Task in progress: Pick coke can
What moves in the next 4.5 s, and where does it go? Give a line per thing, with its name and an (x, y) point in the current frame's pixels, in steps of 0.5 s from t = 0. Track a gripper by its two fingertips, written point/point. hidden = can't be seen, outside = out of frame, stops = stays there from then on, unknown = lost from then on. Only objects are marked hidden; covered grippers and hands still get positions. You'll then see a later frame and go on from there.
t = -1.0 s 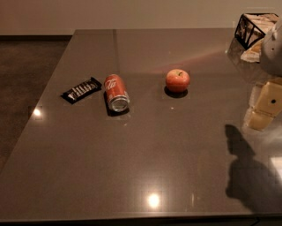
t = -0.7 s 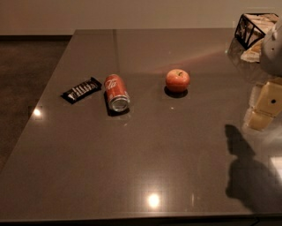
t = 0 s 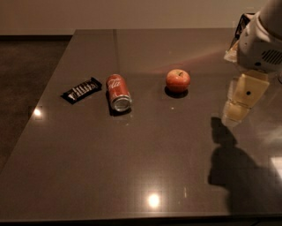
red coke can: (119, 93) (119, 93) (119, 93) (119, 93) (119, 93) (119, 92) (119, 93) (119, 93) (119, 93) (116, 87)
robot gripper: (228, 124)/(225, 59) (198, 115)/(207, 60) (168, 106)/(189, 62) (140, 99)/(174, 64) (119, 99)/(163, 69) (106, 98)/(155, 73) (97, 99)/(147, 77) (97, 103)/(139, 83) (106, 103)/(131, 90) (108, 97)/(129, 82)

